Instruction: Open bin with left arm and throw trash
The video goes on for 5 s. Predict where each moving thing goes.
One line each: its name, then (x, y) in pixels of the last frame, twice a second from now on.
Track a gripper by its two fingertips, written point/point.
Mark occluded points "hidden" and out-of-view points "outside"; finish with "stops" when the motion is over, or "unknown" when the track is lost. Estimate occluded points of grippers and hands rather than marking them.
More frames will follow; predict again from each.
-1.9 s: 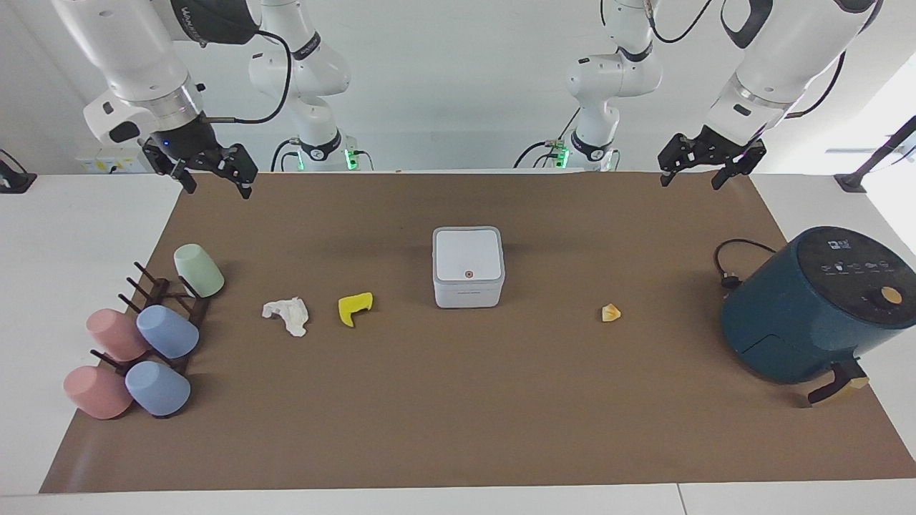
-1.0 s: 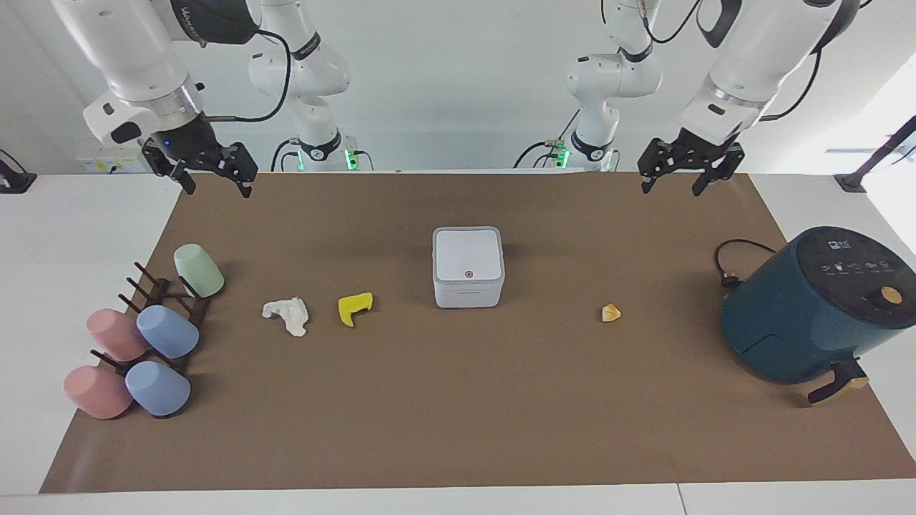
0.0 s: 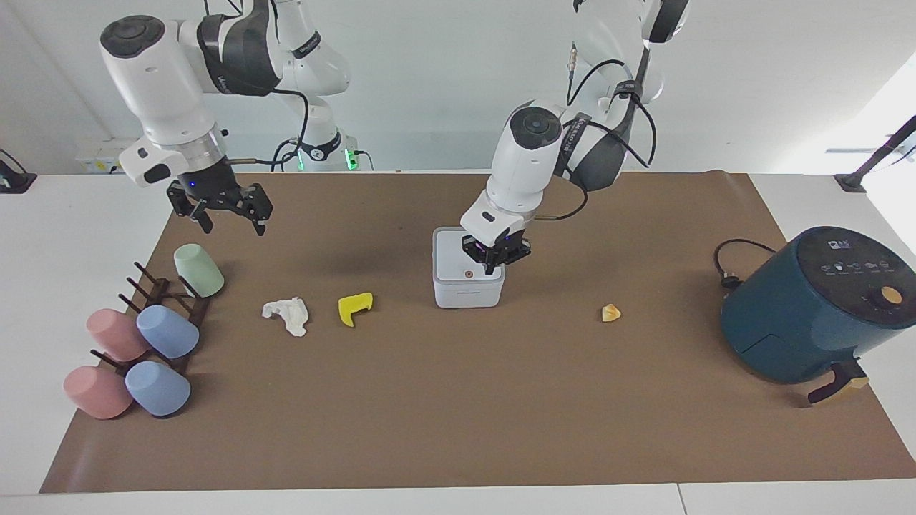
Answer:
crumpled white tissue: (288, 315) (288, 315) (288, 315) (288, 315) (287, 316) (283, 315) (315, 290) (395, 263) (444, 260) (452, 265) (454, 267)
robot's left gripper: (489, 273)/(489, 273) (475, 274)/(476, 275) (475, 277)/(476, 277) (471, 276)/(471, 276) (470, 275)/(471, 275) (493, 252)/(494, 252) (588, 238)/(591, 238) (586, 271)/(623, 279) (592, 310)/(629, 310) (593, 318)/(628, 316) (602, 320)/(619, 319)
robot's right gripper: (210, 229)/(260, 231) (230, 277)/(274, 281) (252, 300)/(289, 310) (269, 306)/(304, 315) (274, 316)/(304, 321) (287, 319)/(290, 319) (301, 288)/(303, 288) (392, 265)/(395, 265) (454, 262)/(457, 262) (441, 261)/(468, 261) (413, 265)/(453, 263)

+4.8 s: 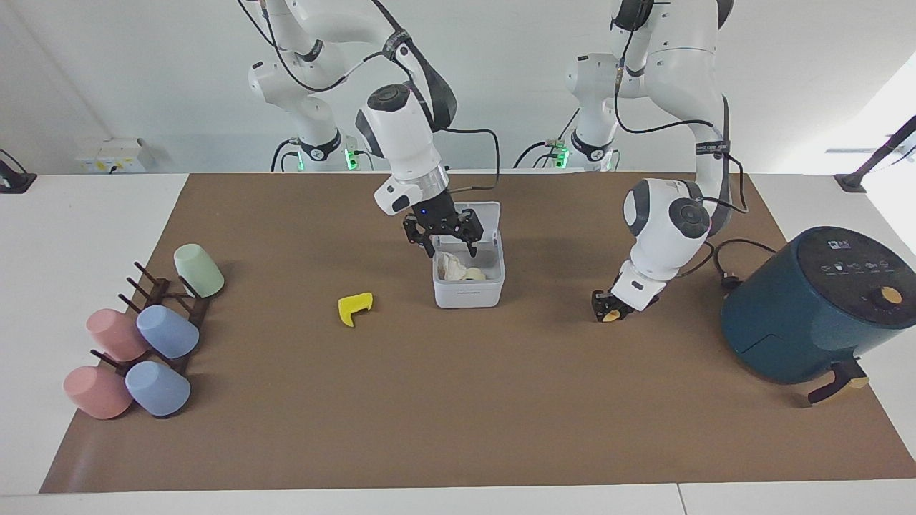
yellow peel piece: (353, 306) (353, 306) (352, 305) (349, 303) (349, 308) (352, 311) (369, 295) (420, 268) (468, 260) (479, 264) (477, 266)
small orange scrap: (610, 313) (610, 315) (599, 307) (580, 297) (479, 266) (478, 268) (478, 269) (483, 268) stops
robot's left gripper: (600, 320)/(621, 319) (604, 321)/(617, 320) (608, 322)/(616, 321) (578, 300)/(586, 299) (476, 267)/(484, 267) (465, 265)/(488, 265) (468, 254)/(508, 255) (594, 252)/(635, 250) (680, 208)/(726, 207) (671, 204)/(719, 205) (668, 202)/(716, 204)
robot's right gripper: (434, 256)/(472, 255) (359, 287)/(399, 287) (342, 305)/(382, 298) (338, 311)/(376, 297) (335, 311)/(365, 299) (348, 308)/(350, 308) (359, 292)/(359, 292) (421, 262)/(422, 262) (469, 245)/(469, 245) (458, 244)/(482, 243) (404, 260)/(444, 260)

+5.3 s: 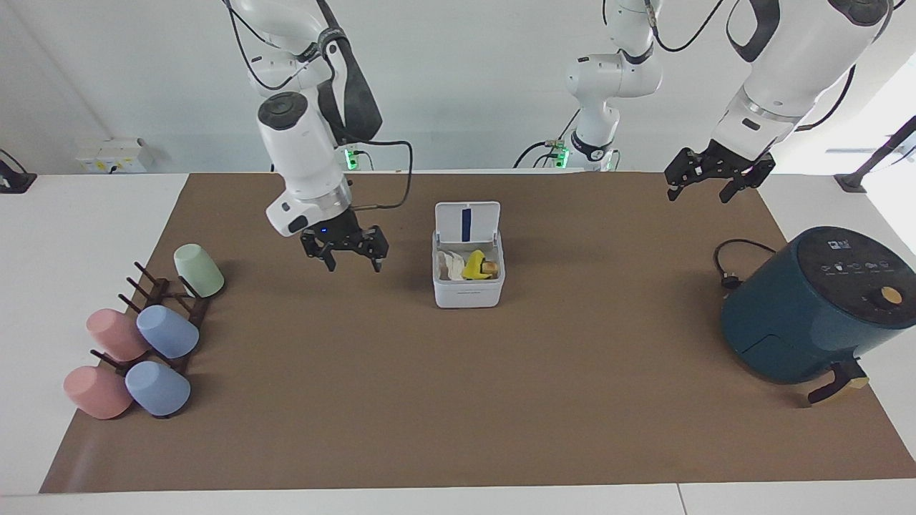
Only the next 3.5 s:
robot's right gripper: (333, 269)/(375, 269) (269, 257)/(314, 258) (245, 215)/(295, 217) (233, 199)/(284, 204) (229, 200)/(280, 205) (234, 200)/(285, 204) (216, 198)/(268, 200) (210, 197)/(262, 199)

